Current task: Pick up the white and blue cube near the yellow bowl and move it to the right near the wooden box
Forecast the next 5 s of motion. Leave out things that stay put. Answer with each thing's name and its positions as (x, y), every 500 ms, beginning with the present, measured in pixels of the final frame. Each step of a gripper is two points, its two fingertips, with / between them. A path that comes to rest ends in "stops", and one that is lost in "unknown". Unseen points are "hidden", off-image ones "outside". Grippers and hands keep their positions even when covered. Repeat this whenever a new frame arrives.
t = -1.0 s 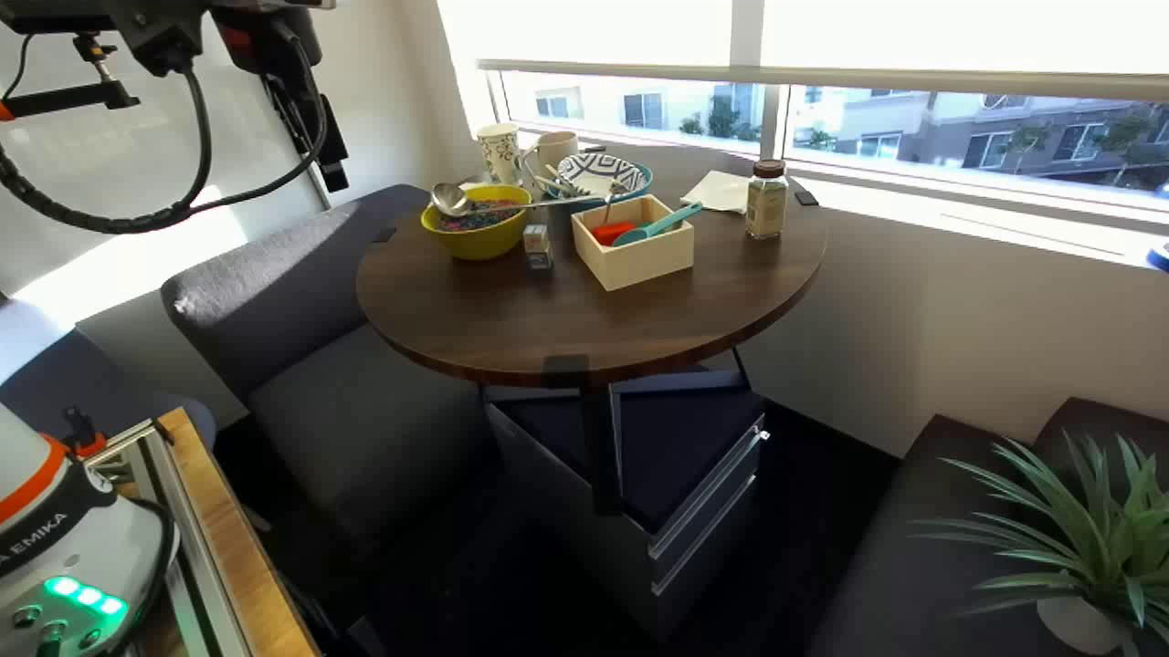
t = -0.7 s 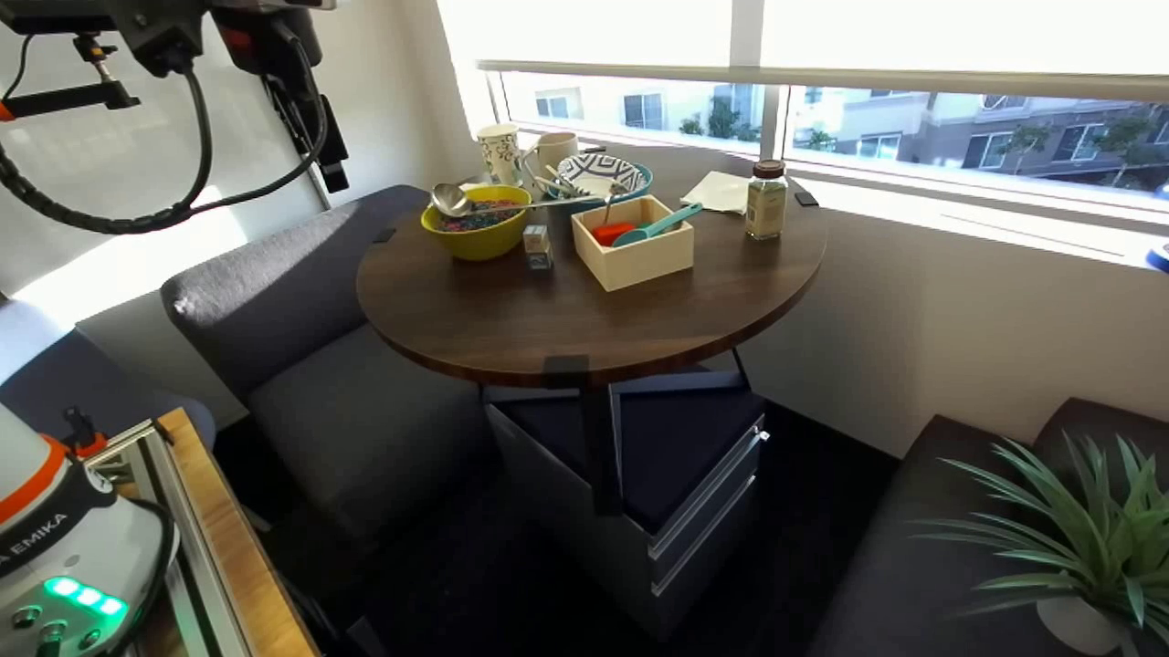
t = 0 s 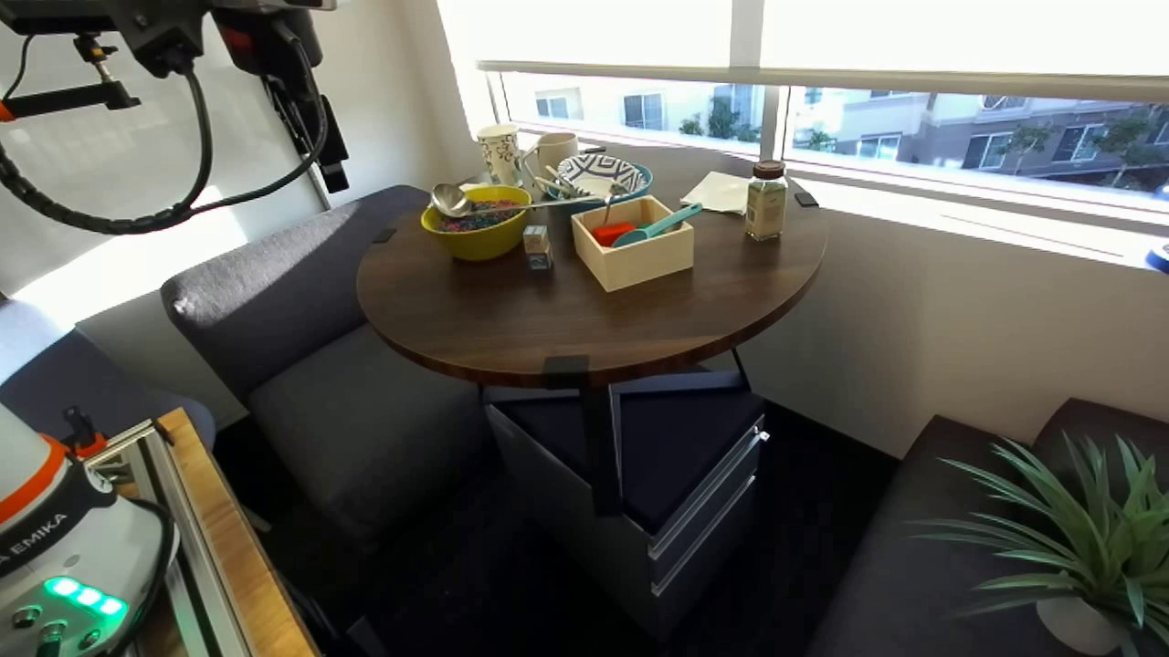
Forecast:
gripper: (338, 190)/(309, 155) (338, 189)/(309, 155) (381, 162)/(336, 155) (471, 185)/(415, 195) (514, 215)/(457, 224) (536, 222)/(480, 228) (544, 236)/(488, 240) (549, 248)/(495, 249) (557, 248)/(502, 248) (563, 250)/(507, 252) (553, 252)/(521, 253)

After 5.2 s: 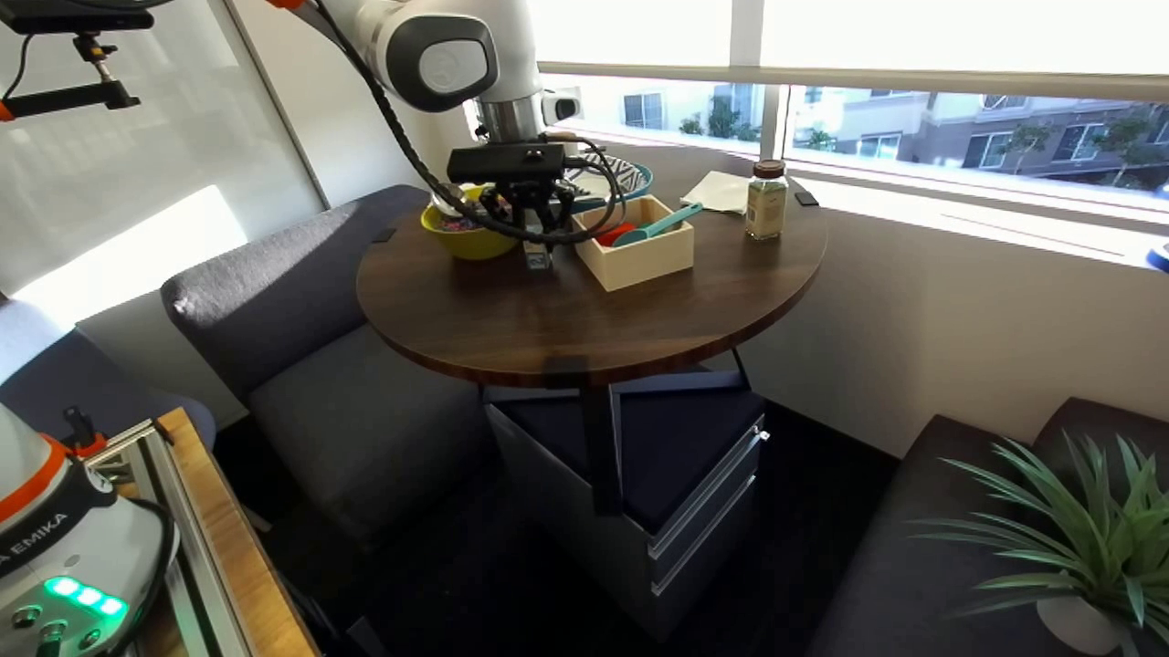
small white and blue cube: (537, 246) (535, 253) (527, 245) (568, 234) (589, 231) (611, 232) (659, 252) (692, 266) (704, 268) stops
gripper: (549, 251)/(528, 252) (549, 257)/(528, 257) (536, 250)/(516, 246) (579, 235)/(563, 228) (602, 239)/(589, 231) (625, 237)/(611, 228) (672, 261)/(659, 250) (702, 278)/(688, 267) (716, 276)/(700, 263) (738, 264)/(701, 236) (746, 214)/(694, 189)

